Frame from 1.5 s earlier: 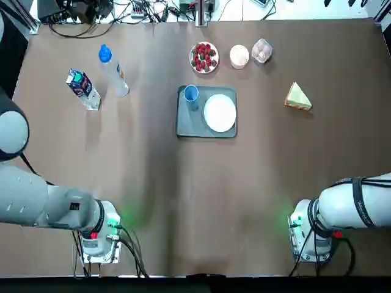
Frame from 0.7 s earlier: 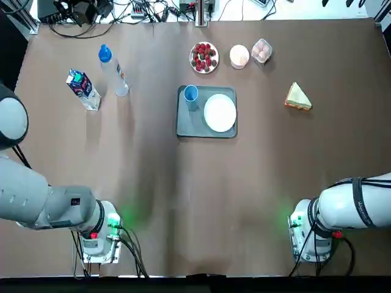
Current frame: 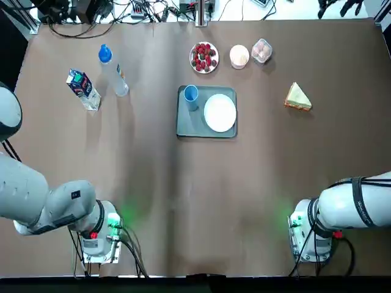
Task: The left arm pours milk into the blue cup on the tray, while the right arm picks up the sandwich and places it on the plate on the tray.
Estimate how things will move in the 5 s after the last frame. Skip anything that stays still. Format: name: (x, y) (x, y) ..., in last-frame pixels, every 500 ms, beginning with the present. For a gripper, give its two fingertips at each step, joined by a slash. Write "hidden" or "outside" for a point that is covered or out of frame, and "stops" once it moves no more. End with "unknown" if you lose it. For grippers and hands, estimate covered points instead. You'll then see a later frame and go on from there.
triangular sandwich: (298, 98) (298, 98) (298, 98) (297, 98) (297, 98) (297, 98) (293, 92) (272, 82) (243, 87) (225, 103) (222, 105)
left gripper: (54, 23)/(64, 14) (51, 40)/(58, 28) (49, 57)/(53, 43) (50, 72)/(52, 55) (57, 82)/(60, 64) (65, 93)/(68, 73) (70, 99)/(73, 78) (75, 98)/(78, 77) (80, 98)/(84, 77) (81, 101)/(85, 80) (83, 102)/(87, 83)
right gripper: (320, 18)/(341, 16) (314, 40)/(332, 39) (309, 62)/(323, 61) (304, 80)/(315, 78) (302, 89)/(310, 87) (299, 97)/(304, 95) (294, 97)/(297, 93) (274, 86)/(277, 84) (245, 90)/(248, 88) (226, 106)/(229, 104) (223, 105)/(229, 106)

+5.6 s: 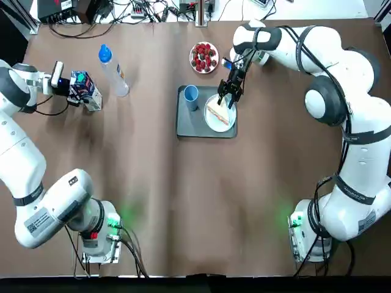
blue and white milk carton: (86, 90) (89, 89) (80, 63) (76, 35) (112, 32) (147, 51) (159, 67) (168, 76) (172, 79) stops
left gripper: (86, 102)/(89, 85) (90, 100)/(91, 84) (82, 74)/(85, 59) (75, 47)/(84, 32) (113, 42)/(117, 26) (143, 59)/(144, 43) (156, 75)/(156, 59) (166, 85)/(166, 69) (170, 88)/(171, 73) stops
right gripper: (219, 104)/(229, 108) (233, 85)/(246, 89) (262, 57)/(277, 60) (284, 35)/(300, 40) (296, 21)/(314, 26) (306, 7)/(326, 8) (314, 8)/(335, 7) (314, 10)/(336, 10) (316, 12)/(337, 12) stops

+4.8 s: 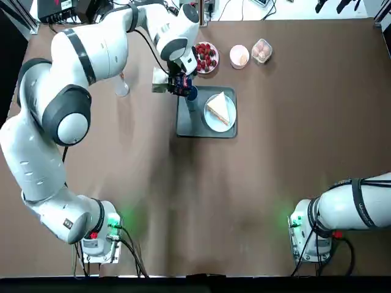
blue and white milk carton: (172, 81) (170, 79) (168, 77) (138, 53) (96, 39) (73, 49) (78, 73) (83, 89) (87, 93) stops
left gripper: (170, 90)/(172, 74) (168, 88)/(169, 72) (166, 85)/(167, 69) (137, 61)/(137, 45) (95, 48)/(99, 32) (70, 59)/(79, 44) (76, 84)/(83, 69) (83, 99)/(87, 84) (86, 103)/(89, 87) (75, 92)/(78, 76) (63, 82)/(66, 64)
right gripper: (317, 13)/(338, 13) (317, 13)/(339, 13) (318, 13)/(339, 13) (320, 12)/(342, 13) (322, 14)/(344, 15) (323, 16)/(345, 17) stops

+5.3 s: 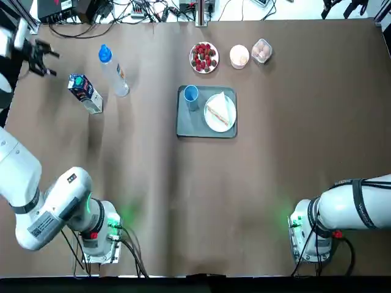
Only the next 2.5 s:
left gripper: (56, 74)/(59, 56) (75, 44)/(79, 28) (98, 34)/(97, 19) (99, 29)/(95, 16) (92, 24)/(87, 13) (92, 24)/(75, 20)
right gripper: (323, 19)/(346, 18) (326, 18)/(349, 18) (331, 18)/(354, 17) (333, 19)/(357, 18) (334, 20)/(357, 18) (336, 12)/(360, 11)

